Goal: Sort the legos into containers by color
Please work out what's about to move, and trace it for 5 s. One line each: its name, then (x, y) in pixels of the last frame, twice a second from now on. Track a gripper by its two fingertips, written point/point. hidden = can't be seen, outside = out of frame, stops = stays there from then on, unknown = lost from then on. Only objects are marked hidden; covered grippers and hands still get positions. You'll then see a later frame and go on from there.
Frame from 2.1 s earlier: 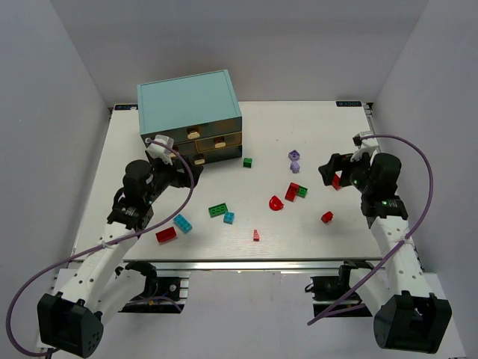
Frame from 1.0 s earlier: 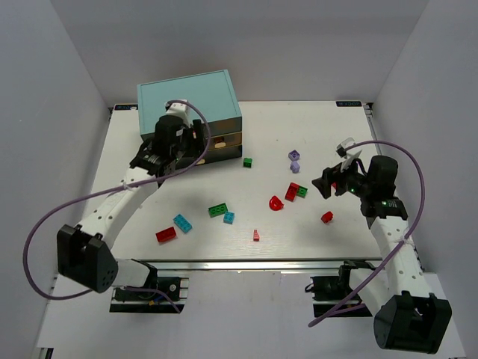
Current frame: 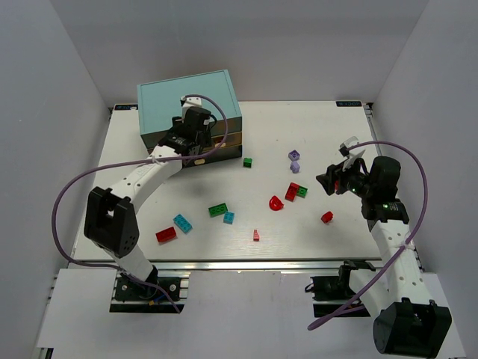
clear drawer with gold knob: (192, 131) (192, 131) (190, 141) (190, 147) stops
robot's left gripper: (184, 139)/(202, 137) (187, 136)/(198, 135) (187, 151)/(199, 150) (187, 161)/(199, 160) (180, 174)/(197, 173) (180, 189)/(189, 187) (171, 221)/(185, 205) (168, 238)/(176, 219) (161, 243)/(166, 226) (162, 240)/(166, 227) (165, 233)/(168, 224)
robot's right gripper: (317, 176)/(330, 168) (318, 175)/(330, 168) (318, 175)/(330, 168) (317, 176)/(331, 168) (310, 183)/(324, 169) (295, 209)/(298, 197) (299, 193)/(309, 180) (301, 191)/(312, 178) stops

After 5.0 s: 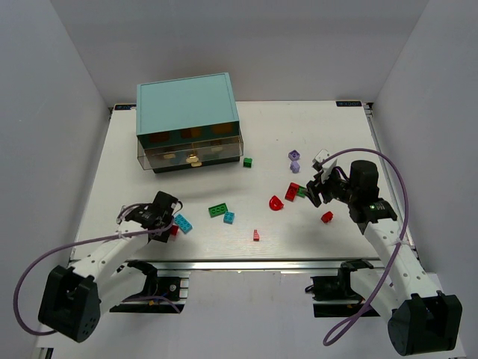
red rectangular lego brick: (169, 230) (186, 196) (188, 154) hidden (181, 144) stops
robot's left gripper: (165, 233)/(168, 224) (183, 207)/(190, 202) (184, 139)/(192, 135) (171, 130)/(180, 124) (167, 127)/(183, 116) (179, 134)/(190, 133) (191, 163)/(209, 171) (179, 158)/(199, 169) stops
robot's right gripper: (302, 190)/(314, 176) (302, 190)/(314, 177) (303, 189)/(315, 177) (303, 189)/(315, 176) (303, 189)/(315, 176) (302, 186)/(319, 171) (300, 186)/(309, 181) (286, 188)/(305, 182) (282, 188)/(302, 186) stops

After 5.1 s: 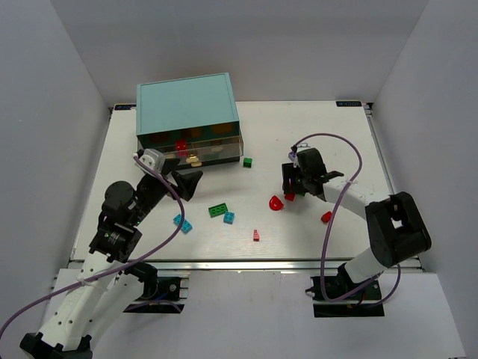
red rectangular lego brick: (292, 191) (292, 191) (287, 188) (278, 188) (273, 198) (272, 208) (272, 212) (273, 216) (276, 218) (279, 216) (280, 206)
green rectangular lego brick: (299, 191) hidden hidden hidden (268, 192) (267, 202) (266, 206) (266, 208) (256, 208) (243, 212) (240, 218)
robot's left gripper: (180, 159)/(201, 171) (180, 159)/(201, 171) (181, 159)/(202, 171) (203, 166)/(219, 182) (225, 177)/(234, 189) (242, 191)/(252, 197) (261, 193)/(273, 198) (271, 198)/(273, 199) (253, 194)/(256, 195) (243, 201)/(246, 202) (235, 201)/(251, 208)
robot's right gripper: (283, 187)/(299, 186) (284, 192)/(299, 190) (286, 191)/(293, 189) (271, 187)/(275, 182) (275, 206)/(274, 195) (272, 213)/(271, 203) (272, 219)/(271, 208) (274, 221)/(274, 211) (278, 225)/(277, 214) (281, 220)/(281, 210) (281, 216)/(282, 206)

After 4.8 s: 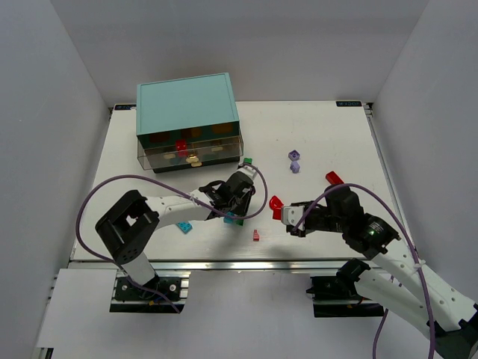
red rectangular lego brick: (280, 214) (279, 198) (255, 159) (224, 130) hidden (220, 143) stops
robot's left gripper: (239, 204)/(247, 207) (237, 197)/(250, 203) (202, 175)/(213, 181) (181, 176)/(200, 183) (179, 176)/(200, 184) (211, 190)/(212, 191) (249, 213)/(259, 223) (246, 225)/(262, 233) (246, 227)/(262, 234) (255, 230)/(257, 231) (256, 198)/(257, 199)
robot's right gripper: (282, 219)/(282, 209) (280, 206)/(282, 195) (260, 166)/(263, 156) (228, 133)/(231, 123) (215, 135)/(219, 120) (243, 131)/(245, 127) (291, 188)/(303, 179) (300, 186)/(310, 179) (304, 184)/(312, 179) stops

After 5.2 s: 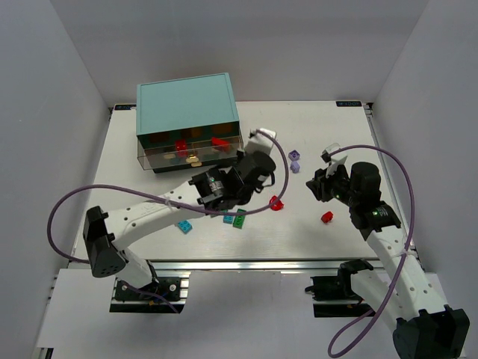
red rectangular lego brick: hidden hidden hidden hidden hidden hidden (335, 180) (334, 180) (311, 165) (268, 137) (227, 125)
robot's left gripper: (253, 166)/(255, 167) (214, 109)/(216, 110) (197, 115)/(200, 115) (191, 122)/(203, 123) (194, 144)/(215, 149) (207, 169)/(224, 180) (201, 164)/(219, 176) (200, 164)/(219, 176) (196, 163)/(215, 175) (187, 161)/(208, 173) (177, 159)/(200, 168)
robot's right gripper: (307, 182)/(312, 179) (308, 182)/(313, 179) (308, 182)/(314, 179) (307, 183)/(315, 179) (303, 187)/(320, 176) (311, 190)/(328, 180) (324, 188)/(343, 178) (329, 183)/(343, 176) (329, 186)/(335, 182) (288, 141)/(292, 132) (224, 135)/(226, 125)

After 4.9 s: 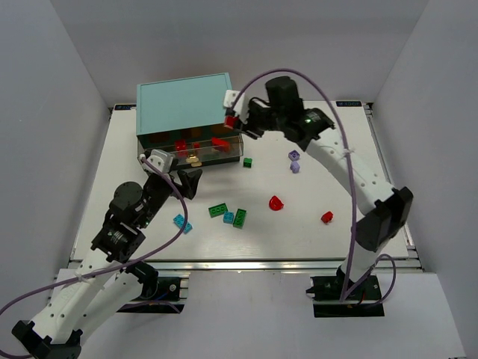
red rectangular lego brick: (231, 122) (217, 135) (217, 150) stops
robot's left gripper: (179, 159)/(201, 169) (177, 158)/(199, 168) (191, 162)/(209, 174) (235, 183)/(240, 189) (261, 206)/(278, 213) (268, 198)/(291, 200) (265, 200)/(288, 201) (265, 202)/(286, 204) (269, 203)/(284, 204) (270, 203)/(283, 206) (266, 175)/(282, 179)
robot's right gripper: (235, 129)/(237, 119) (220, 140)/(222, 129) (224, 139)/(231, 120) (296, 162)/(296, 162) (310, 180)/(325, 174) (318, 176)/(334, 170) stops

